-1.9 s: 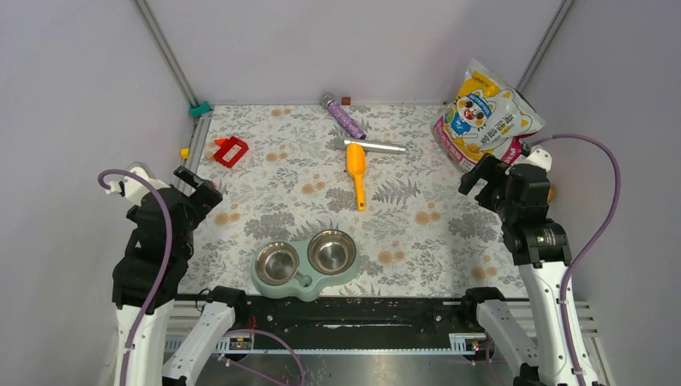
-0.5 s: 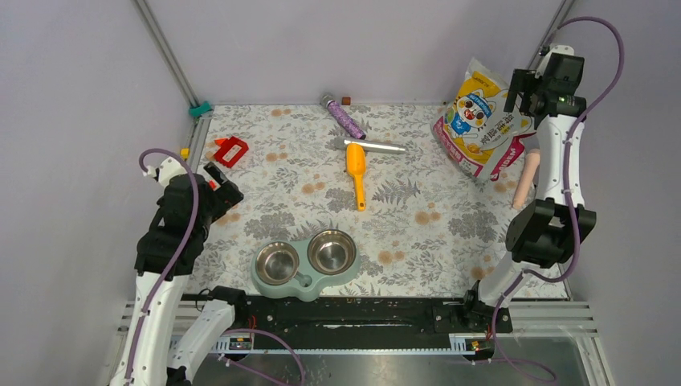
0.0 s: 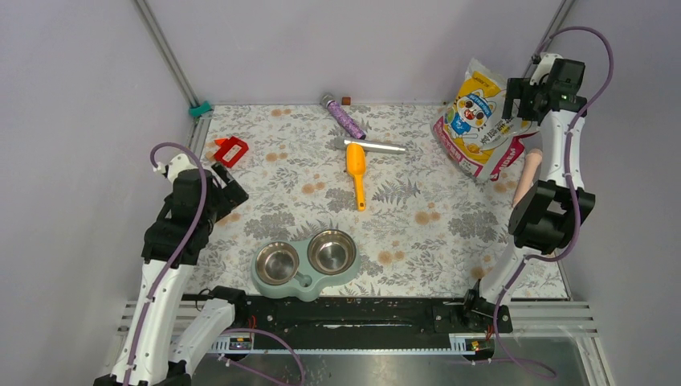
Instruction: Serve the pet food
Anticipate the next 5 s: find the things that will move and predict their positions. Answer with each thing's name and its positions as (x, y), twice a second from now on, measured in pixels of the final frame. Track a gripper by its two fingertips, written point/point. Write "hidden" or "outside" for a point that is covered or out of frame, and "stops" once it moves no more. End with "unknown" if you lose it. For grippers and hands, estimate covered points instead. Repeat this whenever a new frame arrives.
colorful pet food bag: (484, 123) (484, 123) (484, 124) (460, 148) (436, 172) (412, 195) (390, 212) (376, 224) stops
robot's left gripper: (209, 208)/(239, 187) (209, 208)/(240, 188) (212, 208)/(243, 189) (202, 220)/(232, 199) (211, 233)/(241, 213) (222, 231)/(251, 211) (228, 230)/(256, 212) (229, 231)/(258, 213) (231, 222)/(260, 207) (292, 186)/(317, 177) (336, 197)/(360, 195)
robot's right gripper: (504, 112)/(536, 113) (496, 94)/(525, 88) (502, 105)/(502, 105) (486, 114)/(486, 114) (456, 152)/(456, 152) (417, 180)/(417, 180) (389, 204)/(389, 204) (383, 213)/(383, 213) (383, 204)/(403, 193) (409, 180)/(438, 179) (401, 197)/(429, 192)

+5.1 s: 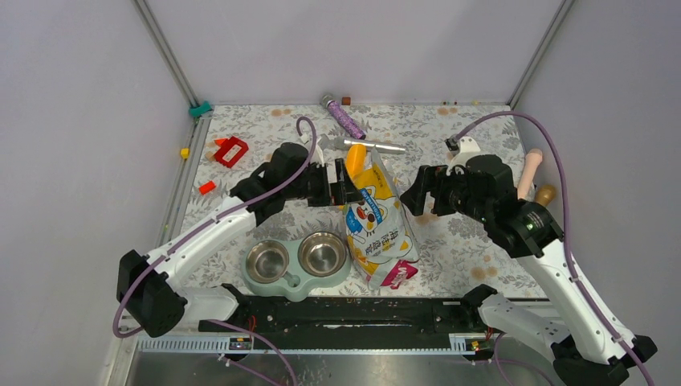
robot's left gripper: (339, 199)/(363, 197) (344, 203)/(369, 201) (345, 205)/(370, 202) (345, 205)/(370, 203) (345, 205)/(370, 203) (345, 206)/(370, 204) (347, 207)/(371, 206) (351, 196)/(375, 195) (354, 198)/(377, 195) (359, 198)/(390, 199) (361, 201)/(385, 205)
robot's right gripper: (402, 197)/(431, 192) (401, 194)/(430, 191) (401, 186)/(430, 184) (397, 187)/(426, 185) (397, 191)/(425, 189) (404, 204)/(425, 202) (406, 224)/(421, 221) (394, 208)/(394, 208) (375, 211)/(375, 211) stops

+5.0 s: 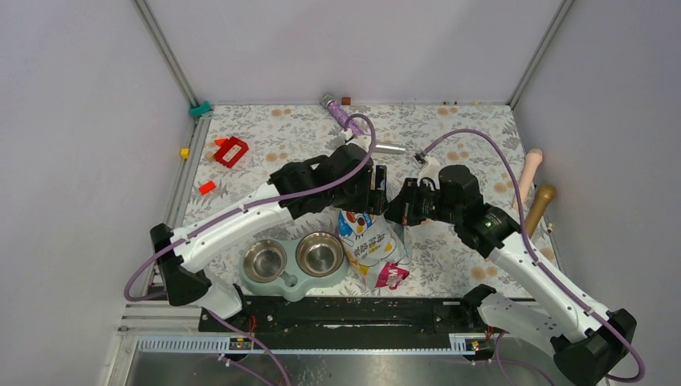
colorful pet food bag: (373, 227) (379, 225) (393, 220) (402, 208) (409, 197) stops
orange plastic scoop: hidden (353, 171) (353, 171) (353, 171) (353, 171) (353, 171) (353, 171) (353, 171) (353, 172) (330, 129) (370, 195)
robot's left gripper: (360, 201)/(385, 205) (370, 205)/(371, 205) (354, 197)/(354, 197) (361, 173)/(362, 173) (339, 168)/(373, 175) (302, 162)/(334, 161) (322, 190)/(349, 190) (340, 192)/(356, 191) (345, 190)/(352, 191) (319, 161)/(327, 164) (343, 213)/(346, 221)
robot's right gripper: (379, 213)/(379, 213) (397, 203)/(397, 203) (444, 189)/(444, 189) (451, 173)/(451, 173) (434, 171)/(459, 173) (449, 177)/(482, 184) (477, 184)/(510, 197) (473, 184)/(506, 197) (470, 184)/(503, 197) (452, 187)/(485, 191) (401, 208)/(423, 197)

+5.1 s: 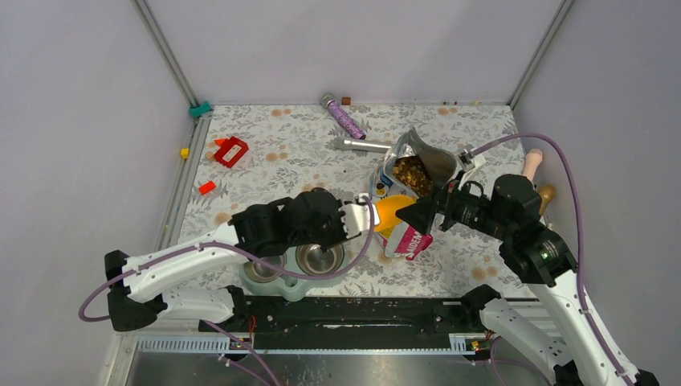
orange plastic scoop: (381, 214) (384, 222) (381, 221) (380, 211) (369, 190) (363, 183) (363, 186) (363, 188) (364, 189) (363, 189) (358, 182)
robot's left gripper: (347, 224)/(350, 232) (350, 230)/(352, 239) (349, 223)/(354, 241) (329, 192)/(354, 222) (300, 174)/(320, 181) (334, 187)/(333, 186) (331, 190)/(330, 191) (331, 190)/(330, 190) (334, 193)/(333, 194) stops
robot's right gripper: (396, 210)/(416, 200) (390, 225)/(400, 221) (394, 222)/(396, 222) (400, 209)/(402, 208) (388, 189)/(389, 189) (381, 185)/(382, 185) (381, 187)/(382, 188) (381, 193)/(382, 193) (381, 190)/(382, 191) (382, 192)/(383, 193) (384, 189)/(402, 191)

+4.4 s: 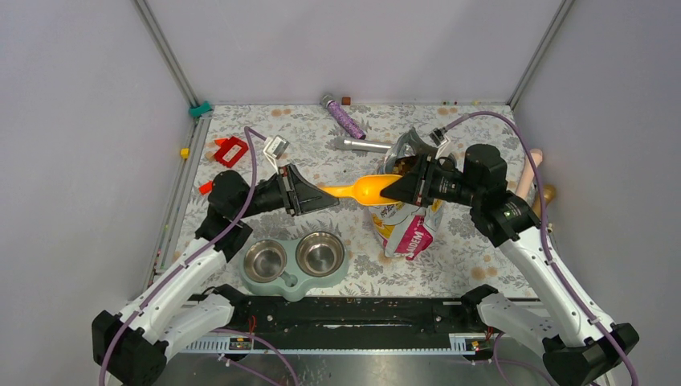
colorful pet food bag: (410, 195) (410, 195) (410, 195) (408, 195) (402, 196) (395, 199) (387, 203) (386, 204) (400, 204) (406, 201) (409, 200)
orange plastic scoop: (364, 190) (359, 183) (354, 176) (362, 175) (369, 175) (365, 178) (356, 182) hidden (380, 180) stops
robot's left gripper: (338, 197)/(338, 197) (337, 198)/(338, 198) (327, 189)/(329, 189) (338, 185)/(342, 185) (352, 178)/(358, 177) (350, 177)/(358, 176) (336, 178)/(344, 177) (350, 189)/(358, 189) (374, 192)/(379, 189) (376, 189)/(381, 186) (368, 186)/(372, 183)
robot's right gripper: (381, 192)/(383, 193) (381, 193)/(394, 196) (431, 161)/(464, 165) (433, 169)/(461, 171) (429, 175)/(429, 175) (405, 176)/(405, 176) (394, 174)/(394, 174) (396, 172)/(396, 172) (419, 176)/(419, 176) (430, 180)/(430, 180) (437, 186)/(437, 186)

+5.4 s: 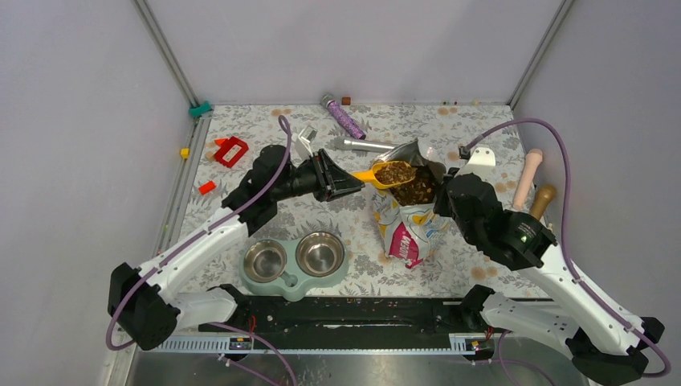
orange plastic scoop: (382, 175) (386, 179) (379, 175) (371, 171) (363, 170) (350, 185) (337, 200) (324, 215) (314, 231) (303, 248) (296, 259)
robot's left gripper: (361, 186)/(364, 183) (363, 191)/(365, 188) (359, 192)/(360, 189) (348, 188)/(347, 186) (336, 187)/(334, 185) (320, 196)/(318, 194) (309, 216)/(308, 213) (305, 233)/(306, 230) (302, 243)/(304, 240) (284, 260)/(287, 255) (279, 271)/(283, 267)

